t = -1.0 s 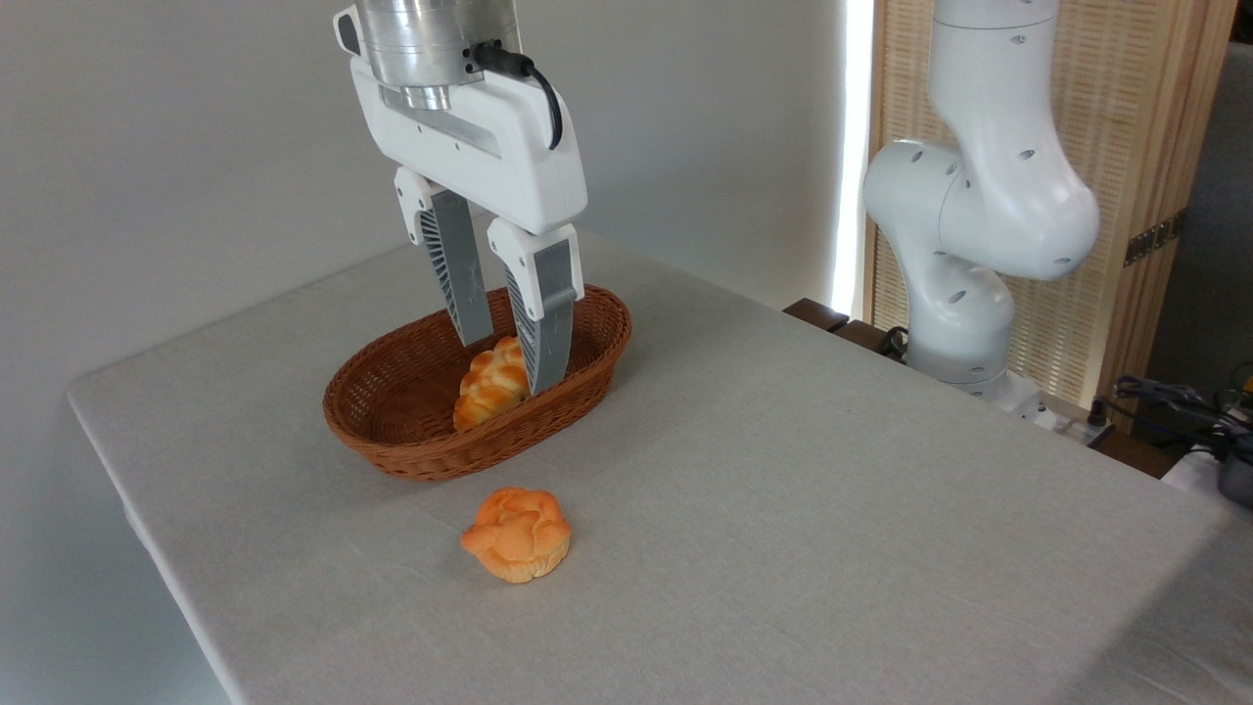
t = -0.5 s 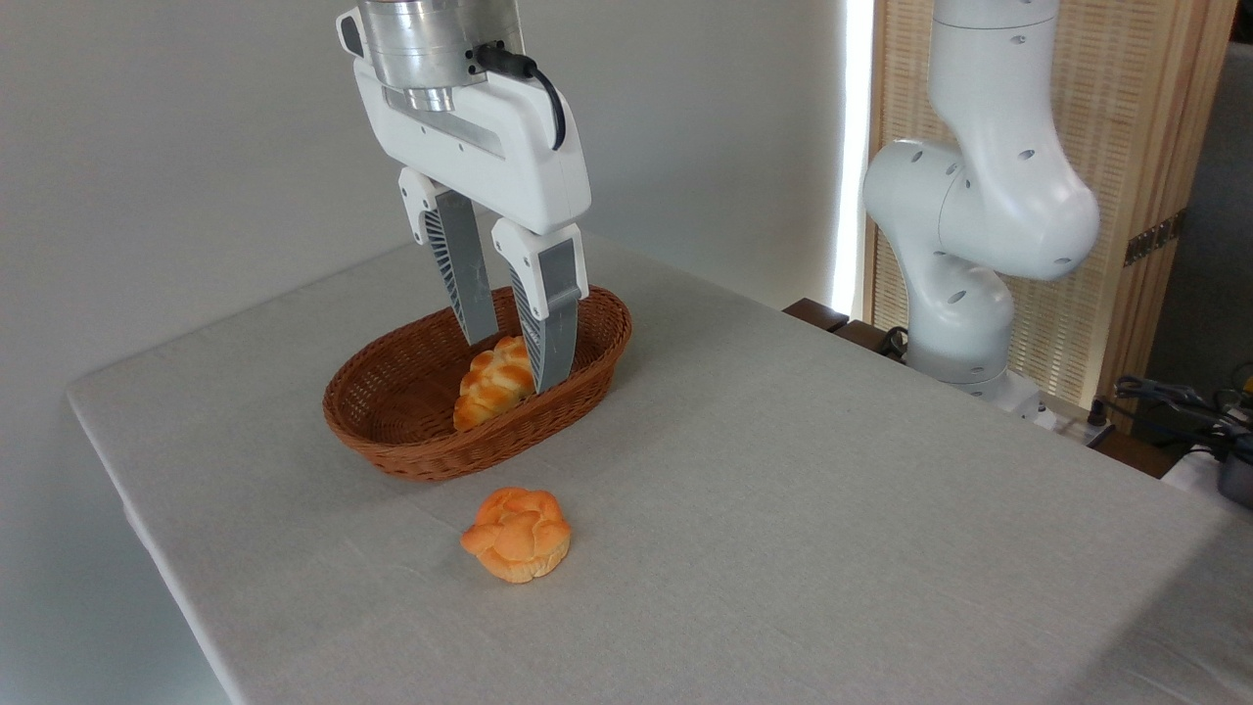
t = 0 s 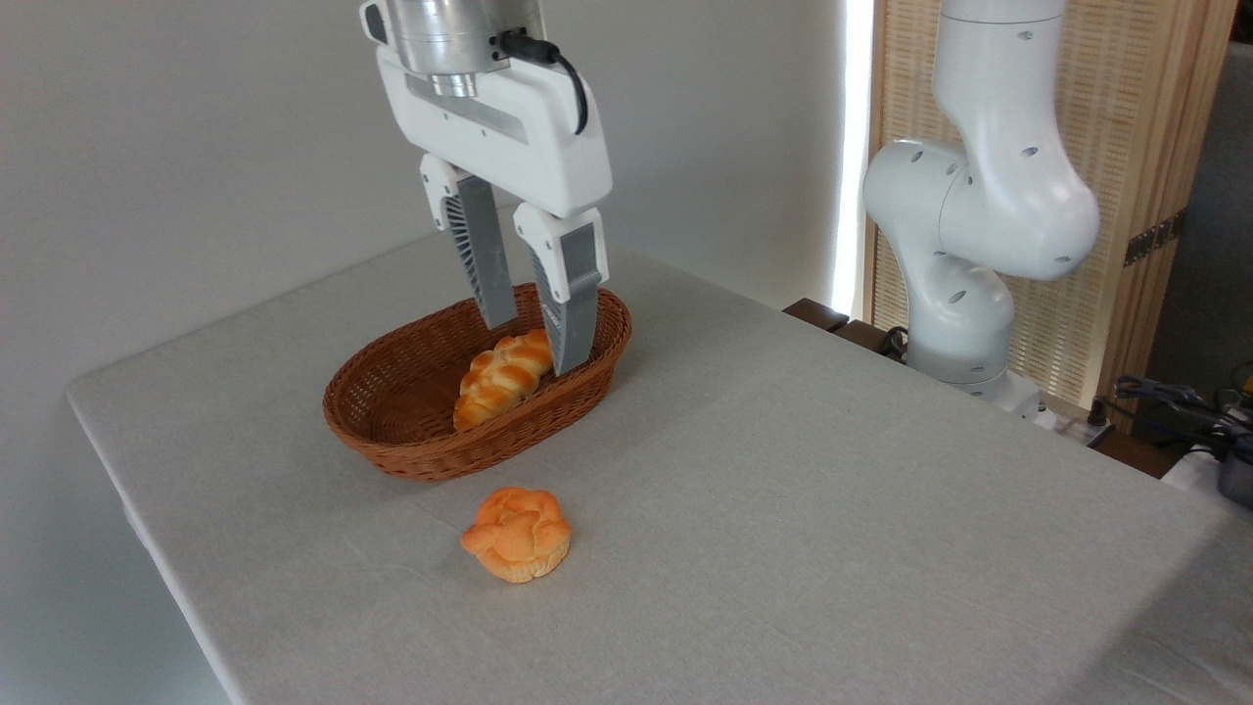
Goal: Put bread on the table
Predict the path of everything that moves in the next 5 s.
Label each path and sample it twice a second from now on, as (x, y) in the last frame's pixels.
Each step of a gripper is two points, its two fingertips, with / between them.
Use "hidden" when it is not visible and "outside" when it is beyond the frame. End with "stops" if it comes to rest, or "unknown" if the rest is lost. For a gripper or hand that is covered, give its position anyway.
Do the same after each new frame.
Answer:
robot gripper: (572, 368)/(501, 323) (572, 333)/(527, 286) (552, 366)/(525, 317) (545, 378)/(523, 331) (539, 383)/(514, 338) (538, 393)/(510, 350) (538, 401)/(511, 358) (538, 399)/(511, 358) (533, 393)/(512, 361) (515, 382)/(504, 363) (509, 369)/(498, 352)

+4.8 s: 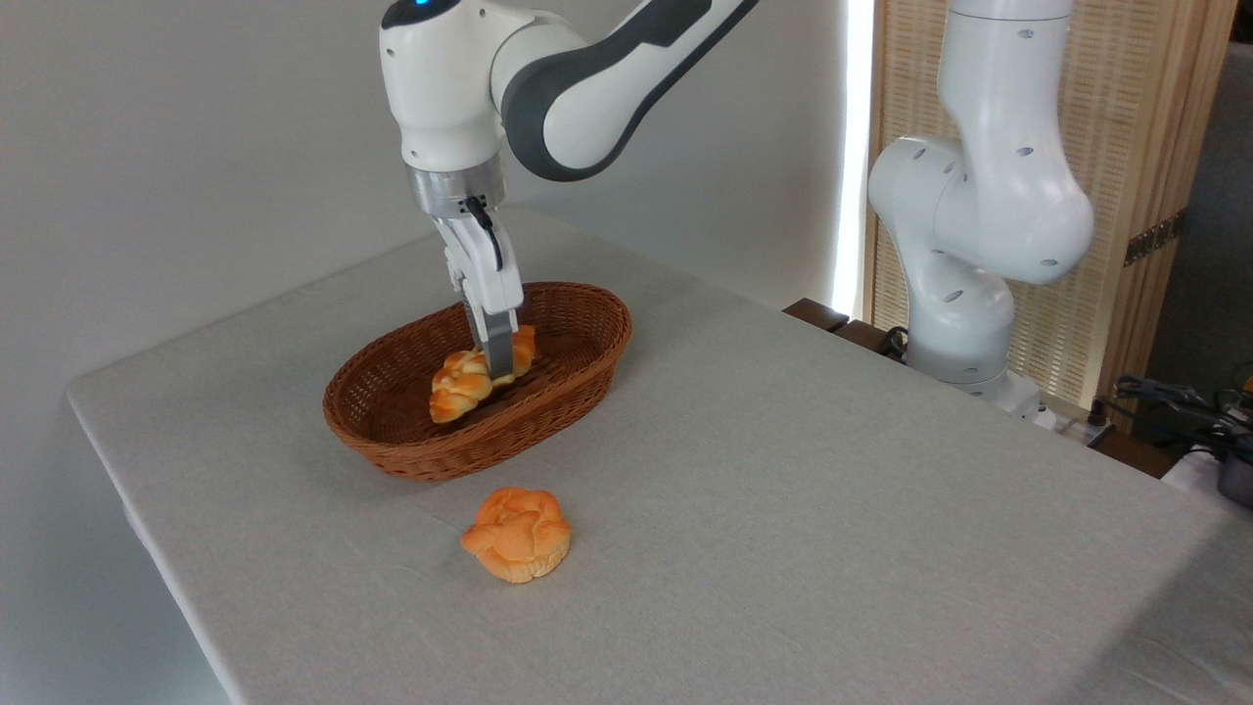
long braided bread: (482, 374) (503, 357) (533, 350) (594, 385) (655, 420) (678, 453) (685, 472) stops
robot gripper: (501, 376)/(489, 358) (522, 359)/(511, 342) (550, 352)/(542, 335) (608, 390)/(606, 367) (666, 427)/(670, 399) (663, 433)/(667, 392) (629, 409)/(612, 360) (581, 371)/(528, 323) (552, 364)/(487, 318) stops

